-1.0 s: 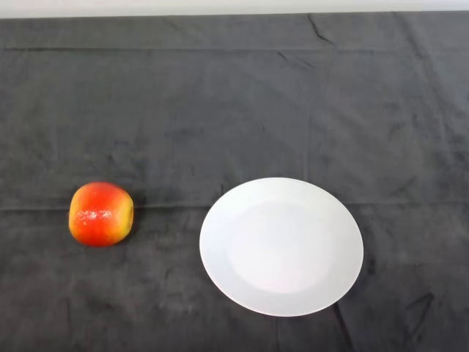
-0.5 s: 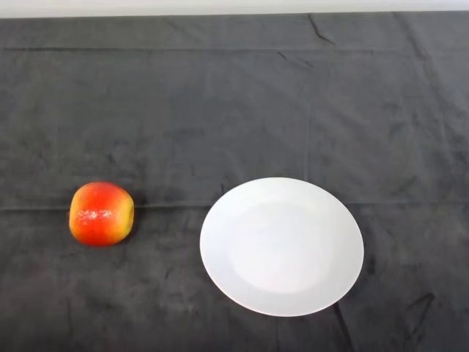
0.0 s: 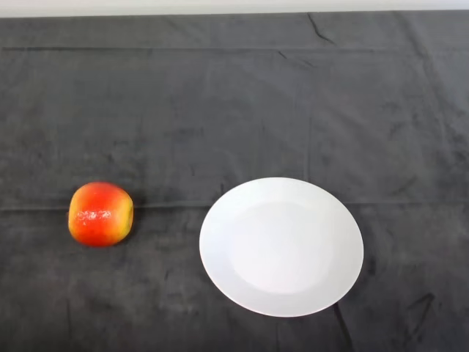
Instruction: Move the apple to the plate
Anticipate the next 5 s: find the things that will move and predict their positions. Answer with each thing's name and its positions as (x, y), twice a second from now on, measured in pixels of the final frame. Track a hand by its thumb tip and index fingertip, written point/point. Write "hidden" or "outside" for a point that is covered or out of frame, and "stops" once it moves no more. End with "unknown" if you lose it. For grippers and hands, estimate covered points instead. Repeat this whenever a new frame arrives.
red and yellow apple: (101, 214) (101, 214) (101, 214) (101, 214) (108, 214) (111, 215) (121, 216) (128, 216) (134, 180) (214, 192) (268, 231)
black robot hand: outside outside (19, 210)/(0, 114) (75, 227)/(0, 117) (110, 238)/(9, 119) (144, 252)/(69, 119) (160, 278)/(107, 137) (158, 253)/(149, 176) (166, 216)/(153, 135) (242, 231)/(237, 146) (288, 274)/(300, 186)

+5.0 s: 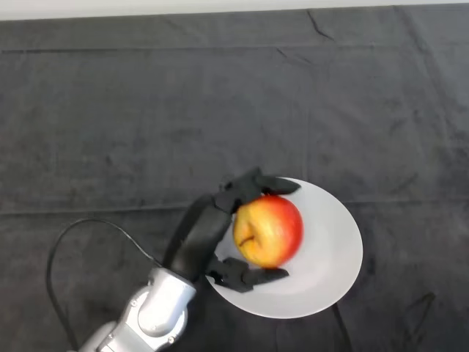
red and yellow apple: (268, 231) (270, 242) (296, 210) (276, 193) (240, 200) (266, 241) (256, 224) (239, 240) (270, 227) (266, 231) (258, 231)
black robot hand: (288, 274)/(300, 186) (287, 285)/(303, 200) (281, 285)/(273, 147) (224, 268)/(200, 114) (173, 234)/(96, 81) (88, 211)/(0, 84) (48, 212)/(0, 95) outside outside outside outside

